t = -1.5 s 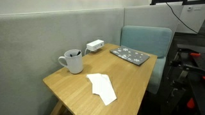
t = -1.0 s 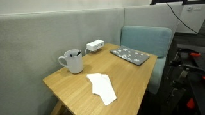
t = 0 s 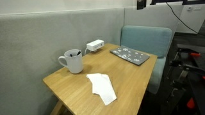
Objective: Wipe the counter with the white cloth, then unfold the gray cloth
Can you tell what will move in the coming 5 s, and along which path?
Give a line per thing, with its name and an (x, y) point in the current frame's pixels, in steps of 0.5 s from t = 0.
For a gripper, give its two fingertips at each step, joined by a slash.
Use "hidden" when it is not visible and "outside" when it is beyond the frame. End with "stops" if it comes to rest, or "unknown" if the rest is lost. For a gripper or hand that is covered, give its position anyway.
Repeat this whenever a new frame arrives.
white cloth: (102, 87) (102, 87) (102, 87) (102, 87) (102, 87) (102, 87) (102, 88) (102, 81) (103, 75) (109, 68) (114, 66)
gripper: (142, 8)/(140, 9) (139, 13)/(136, 16) (124, 30)/(120, 35) (115, 54)/(111, 62) (109, 66)/(104, 76) (106, 71)/(101, 82) (103, 75)/(100, 83) (101, 78)/(100, 80) (103, 73)/(103, 73) (110, 64)/(110, 65) (119, 60)/(119, 60)

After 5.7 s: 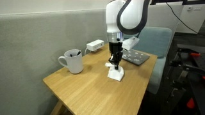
white cloth: (115, 72) (108, 80) (99, 89) (92, 98) (89, 105) stops
gripper: (117, 68)/(117, 69) (112, 75)/(111, 76) (99, 81)/(99, 82) (89, 91)/(89, 91) (89, 87)/(89, 96) (91, 77)/(90, 90) (104, 55)/(99, 62) (118, 38)/(111, 40) (127, 32)/(122, 32) (131, 35)/(128, 34) (131, 36)/(128, 36)

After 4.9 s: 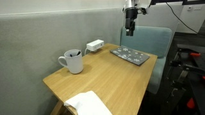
gray cloth with snowflake print: (130, 55) (130, 55) (130, 55) (130, 55) (130, 55) (130, 55) (130, 56) (129, 55) (128, 52) (127, 52) (125, 52)
gripper: (131, 36)/(128, 36) (136, 36)/(132, 36) (138, 41)/(133, 41) (136, 44)/(132, 45) (134, 47)/(130, 48) (132, 48)/(128, 49) (131, 50)/(129, 50) (129, 49)/(129, 49) (128, 43)/(128, 43) (126, 39)/(126, 39) (122, 40)/(122, 40)

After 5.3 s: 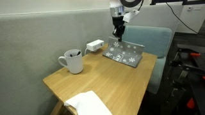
gray cloth with snowflake print: (123, 52) (120, 52) (118, 52) (116, 50) (116, 48) (120, 50) (119, 54) (117, 56) (113, 58) (111, 58) (110, 63)
gripper: (120, 41)/(120, 41) (116, 39)/(116, 40) (114, 38)/(114, 38) (111, 37)/(111, 38) (112, 35)/(112, 35) (113, 38)/(113, 38) (113, 44)/(113, 45) (111, 47)/(111, 47) (104, 52)/(104, 52) (103, 56)/(103, 56) (102, 56)/(100, 61)

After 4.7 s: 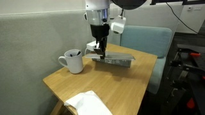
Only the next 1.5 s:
gray cloth with snowflake print: (111, 58) (109, 67) (109, 68) (109, 68)
gripper: (103, 57)/(102, 58) (102, 55)/(98, 61) (108, 43)/(104, 50) (121, 29)/(119, 32)

